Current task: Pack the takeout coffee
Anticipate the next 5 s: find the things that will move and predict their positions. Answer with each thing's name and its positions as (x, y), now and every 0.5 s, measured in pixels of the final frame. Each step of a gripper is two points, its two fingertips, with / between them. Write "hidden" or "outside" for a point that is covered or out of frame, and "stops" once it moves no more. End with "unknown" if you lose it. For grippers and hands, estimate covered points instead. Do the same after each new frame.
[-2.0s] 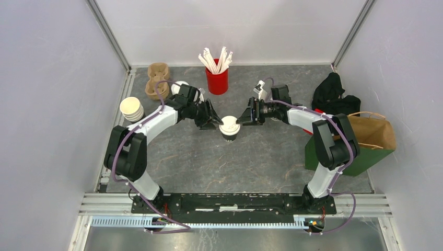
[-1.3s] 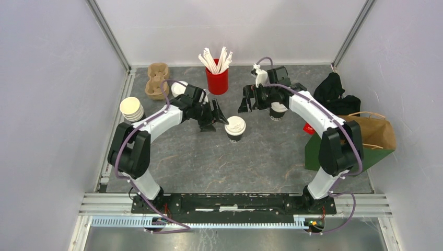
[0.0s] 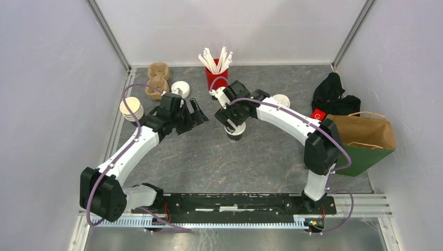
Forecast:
black coffee cup with white lid: (235, 129) (255, 113) (257, 112) stops
robot's left gripper: (192, 128)/(207, 120) (193, 126)/(208, 118) (195, 125)/(210, 117) (196, 124)/(211, 117) (197, 121)/(213, 116) (174, 96)/(190, 91) (164, 84)/(174, 79) (158, 86)/(168, 81) (164, 91)/(171, 87) (163, 88)/(168, 85) (164, 87)/(168, 85)
robot's right gripper: (229, 129)/(240, 117) (247, 111)/(261, 103) (248, 111)/(264, 102) (249, 108)/(266, 99) (251, 105)/(270, 96) (250, 111)/(268, 104) (250, 114)/(268, 106) (250, 117)/(267, 108) stops

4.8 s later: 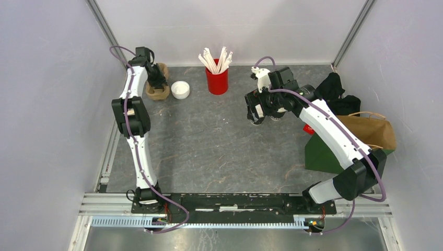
brown cardboard cup carrier: (158, 80) (157, 80) (158, 80) (159, 80) (160, 81) (160, 81) (158, 80) (155, 77) (154, 76) (154, 72) (145, 83)
robot's left gripper: (164, 87)/(168, 85) (164, 86)/(167, 84) (164, 83)/(167, 81) (163, 85)/(166, 82) (162, 87)/(169, 82) (165, 88)/(170, 85) (166, 86)/(168, 84) (162, 82)/(164, 81) (160, 79)/(162, 78) (157, 71)/(159, 70) (157, 69)/(157, 69)

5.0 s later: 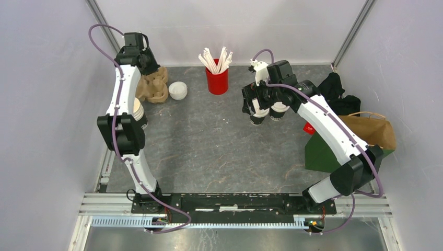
brown cardboard cup carrier: (145, 85) (140, 91) (137, 91) (138, 92) (139, 92) (140, 91) (138, 86) (136, 71) (164, 66) (194, 80) (203, 89)
robot's left gripper: (157, 70)/(157, 70) (146, 71)/(159, 64) (130, 77)/(142, 70) (136, 86)/(143, 83) (138, 86)/(144, 83) (141, 83)/(142, 82) (133, 70)/(134, 70) (126, 52)/(126, 52) (155, 54)/(155, 54) (185, 74)/(185, 74) (190, 79)/(190, 78)
robot's right gripper: (243, 110)/(259, 101) (243, 110)/(259, 101) (245, 120)/(260, 111) (244, 121)/(259, 112) (243, 121)/(258, 113) (243, 118)/(257, 110) (242, 118)/(257, 110) (242, 116)/(258, 108) (240, 113)/(255, 103) (221, 120)/(227, 102) (210, 116)/(212, 103)

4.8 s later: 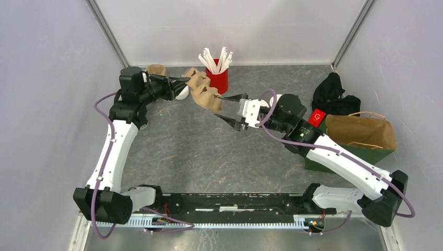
brown cardboard cup carrier: (203, 89) (203, 87) (204, 84) (232, 78) (313, 71) (375, 68) (378, 67) (365, 67) (341, 69) (279, 78) (241, 81)
green paper bag: (350, 144) (350, 144) (350, 144) (350, 144) (350, 144) (350, 144) (350, 144) (337, 147) (314, 152) (252, 158) (207, 125)
robot's left gripper: (189, 80)/(189, 79) (190, 77)/(190, 76) (190, 75)/(190, 75) (191, 85)/(190, 66) (236, 117)/(246, 106) (319, 128)/(335, 127) (321, 127)/(335, 127) (323, 130)/(325, 130) (291, 134)/(291, 134) (221, 141)/(221, 141) (195, 114)/(195, 114)
robot's right gripper: (214, 114)/(217, 99) (209, 113)/(211, 104) (208, 106)/(209, 104) (234, 88)/(234, 88) (327, 80)/(327, 80) (394, 76)/(394, 76) (397, 75)/(397, 75) (390, 77)/(390, 77) (358, 77)/(358, 77) (295, 83)/(295, 83) (257, 82)/(257, 82)

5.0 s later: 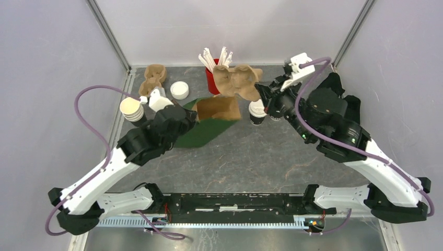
brown cardboard cup carrier: (237, 81) (236, 64) (245, 70) (233, 88) (228, 95) (225, 98) (226, 102) (235, 107) (238, 111) (242, 112) (242, 117)
green paper bag: (204, 121) (210, 118) (237, 127) (236, 133) stops
robot's left gripper: (195, 112)/(195, 112) (206, 102)/(206, 102) (208, 115)/(208, 115) (196, 127)/(207, 117) (193, 98)/(204, 87) (200, 94)/(201, 94) (197, 97)/(197, 97) (189, 107)/(205, 99) (193, 115)/(209, 107) (199, 115)/(214, 108) (199, 119)/(206, 115)
robot's right gripper: (255, 82)/(255, 82) (253, 63)/(253, 63) (272, 66)/(272, 66) (255, 88)/(255, 88) (251, 89)/(251, 89) (254, 96)/(255, 96) (251, 104)/(253, 104) (268, 104)/(268, 104) (268, 105)/(268, 105) (267, 108)/(267, 108) (266, 112)/(266, 112)

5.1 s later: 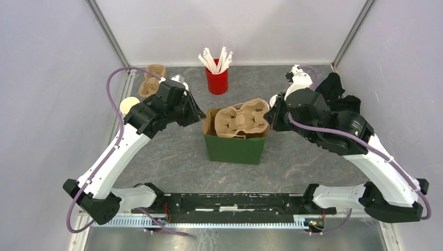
brown cardboard cup carrier: (242, 119) (238, 123) (237, 126) (236, 129) (238, 130) (239, 130) hidden hidden (225, 122) hidden hidden
green paper bag: (236, 135) (235, 135) (237, 134) (237, 132) (237, 131) (237, 131) (237, 131) (232, 127) (220, 114) (200, 123) (200, 123)
robot's left gripper: (200, 118)/(205, 116) (205, 121)/(205, 121) (207, 120)/(207, 120) (207, 119)/(207, 119) (206, 119)/(206, 119) (205, 119)/(205, 119) (202, 120)/(209, 118) (205, 115)/(205, 115) (193, 107)/(193, 106) (173, 121)/(193, 114) (175, 108)/(196, 103)
robot's right gripper: (264, 115)/(264, 115) (259, 119)/(259, 119) (253, 121)/(253, 121) (252, 122)/(252, 122) (251, 123)/(251, 123) (246, 117)/(260, 116) (252, 108)/(273, 104) (257, 114)/(257, 114) (247, 100)/(247, 100) (240, 117)/(254, 113) (223, 109)/(236, 104)

